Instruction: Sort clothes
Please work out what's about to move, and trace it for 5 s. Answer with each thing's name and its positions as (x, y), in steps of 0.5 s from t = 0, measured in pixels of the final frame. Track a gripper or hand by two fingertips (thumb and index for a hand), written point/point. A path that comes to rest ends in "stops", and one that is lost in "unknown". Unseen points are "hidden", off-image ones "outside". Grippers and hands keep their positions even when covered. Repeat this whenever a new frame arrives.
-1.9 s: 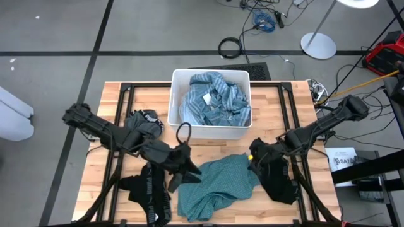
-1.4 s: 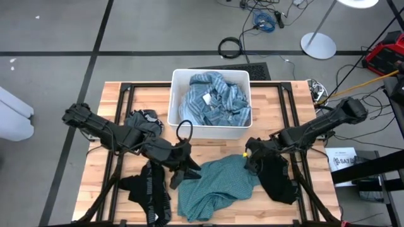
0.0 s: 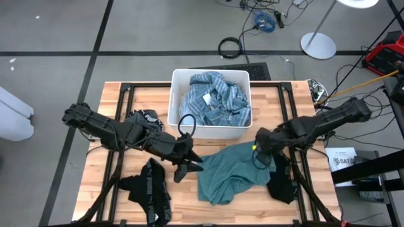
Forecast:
teal patterned shorts: (234, 172) (228, 175) (222, 179) (220, 181) (220, 181) (220, 177) (218, 177) (216, 178) (217, 175) (217, 157) (209, 125)
human hand: outside outside outside outside outside (13, 91)/(10, 100) (21, 53)/(21, 61) (51, 34)/(57, 39) (57, 33)/(65, 37) outside outside
robot's left gripper: (202, 162)/(203, 170) (204, 161)/(204, 169) (201, 156)/(200, 164) (193, 151)/(192, 159) (190, 156)/(187, 165) (188, 160)/(184, 169) (186, 163)/(182, 172) (187, 162)/(182, 171) (190, 156)/(187, 165) (193, 149)/(190, 158) (196, 141)/(194, 150)
robot's right gripper: (262, 153)/(263, 153) (229, 168)/(229, 168) (206, 180)/(206, 180) (203, 190)/(205, 186) (205, 177)/(211, 170) (228, 182)/(237, 176) (224, 177)/(233, 172) (219, 180)/(228, 173) (224, 176)/(225, 175) (223, 159)/(223, 158) (220, 120)/(220, 119)

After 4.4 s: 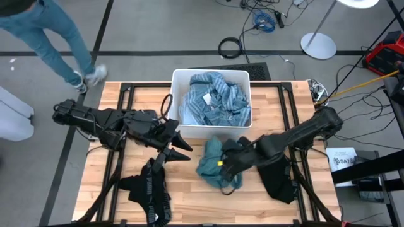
teal patterned shorts: (219, 163) (211, 131) (200, 102) (190, 103) (196, 105) stops
robot's left gripper: (193, 150)/(190, 159) (195, 143)/(194, 152) (197, 134)/(197, 143) (187, 122)/(189, 128) (170, 105)/(174, 111) (169, 104)/(174, 110) (168, 110)/(173, 116) (165, 127)/(170, 133) (157, 132)/(164, 136) (158, 132)/(164, 135) (156, 130)/(163, 133)
robot's right gripper: (223, 161)/(224, 160) (220, 131)/(220, 131) (205, 83)/(205, 83) (197, 99)/(197, 99) (205, 102)/(205, 102) (200, 101)/(202, 97) (209, 93)/(212, 86) (226, 125)/(228, 116) (234, 142)/(236, 132) (235, 146)/(237, 136) (235, 146)/(237, 136)

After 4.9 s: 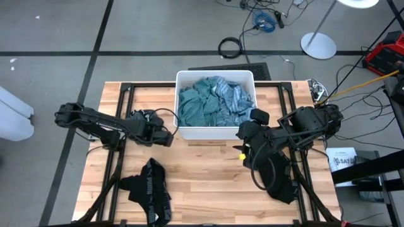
grey boxer briefs: (143, 127) (143, 127) (145, 129) (175, 153) (191, 169) (187, 174) (184, 178) (181, 167) (178, 163) (176, 168) (178, 167)
robot's left gripper: (157, 131)/(163, 134) (156, 133)/(163, 135) (164, 142)/(164, 142) (174, 153)/(174, 153) (163, 153)/(163, 153) (168, 150)/(168, 150) (168, 150)/(168, 151) (168, 151)/(168, 151) (166, 151)/(165, 151) (169, 157)/(169, 157) (169, 158)/(168, 158)
robot's right gripper: (235, 146)/(237, 136) (235, 146)/(237, 136) (235, 146)/(237, 136) (235, 141)/(237, 130) (229, 153)/(229, 143) (216, 170)/(215, 162) (212, 166)/(211, 157) (211, 165)/(211, 157) (204, 164)/(205, 155) (196, 169)/(196, 169) (198, 170)/(197, 166)

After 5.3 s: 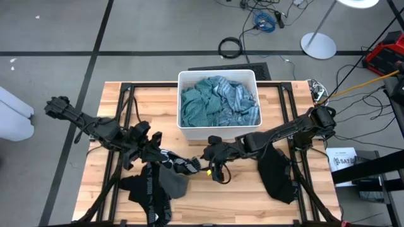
grey boxer briefs: (176, 172) (176, 173) (176, 173) (177, 173) (184, 164) (202, 150) (217, 176) (220, 182) (218, 182) stops
robot's left gripper: (168, 159)/(168, 160) (166, 162)/(166, 163) (166, 164)/(166, 164) (166, 164)/(166, 164) (165, 165)/(165, 165) (175, 156)/(174, 157) (191, 189)/(191, 189) (197, 197)/(197, 197) (195, 182)/(195, 183) (194, 180)/(197, 183) (181, 170)/(185, 174)
robot's right gripper: (201, 170)/(200, 159) (199, 164)/(200, 152) (197, 168)/(198, 158) (197, 169)/(198, 169) (212, 148)/(212, 148) (227, 128)/(227, 128) (249, 174)/(249, 174) (251, 172)/(251, 172) (245, 168)/(245, 168) (241, 171)/(241, 171) (242, 172)/(242, 172)

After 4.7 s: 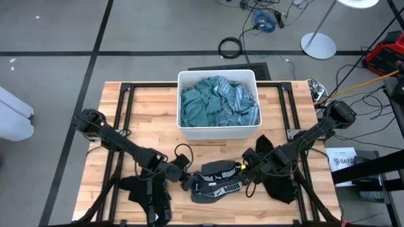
grey boxer briefs: (215, 182) (215, 182) (215, 182) (210, 181) (218, 176) (220, 175) (216, 179) stops
robot's left gripper: (191, 179)/(195, 183) (175, 159)/(179, 164) (177, 150)/(181, 154) (177, 150)/(182, 154) (177, 150)/(181, 155) (177, 150)/(181, 155) (177, 151)/(181, 156) (177, 152)/(181, 157) (177, 154)/(180, 160) stops
robot's right gripper: (241, 171)/(241, 171) (241, 172)/(241, 172) (239, 175)/(244, 171) (233, 176)/(239, 171) (239, 172)/(240, 172) (238, 169)/(238, 168) (216, 180)/(216, 180) (211, 188)/(213, 185) (206, 184)/(211, 179) (217, 176)/(222, 172) (216, 178)/(222, 173)

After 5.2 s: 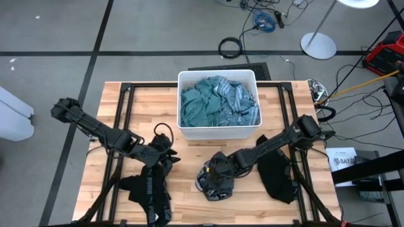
grey boxer briefs: (215, 181) (215, 181) (219, 175) (211, 155) (213, 112) (223, 82) (233, 93) stops
robot's left gripper: (177, 154)/(180, 160) (178, 151)/(181, 156) (178, 151)/(182, 156) (179, 148)/(183, 153) (182, 146)/(186, 150) stops
robot's right gripper: (216, 178)/(222, 173) (221, 182)/(226, 176) (223, 171)/(223, 171) (219, 156)/(219, 156) (220, 110)/(220, 110) (233, 83)/(233, 83) (242, 104)/(242, 104) (236, 102)/(237, 100) (238, 87)/(242, 82) (256, 138)/(257, 132) (277, 186)/(278, 181)

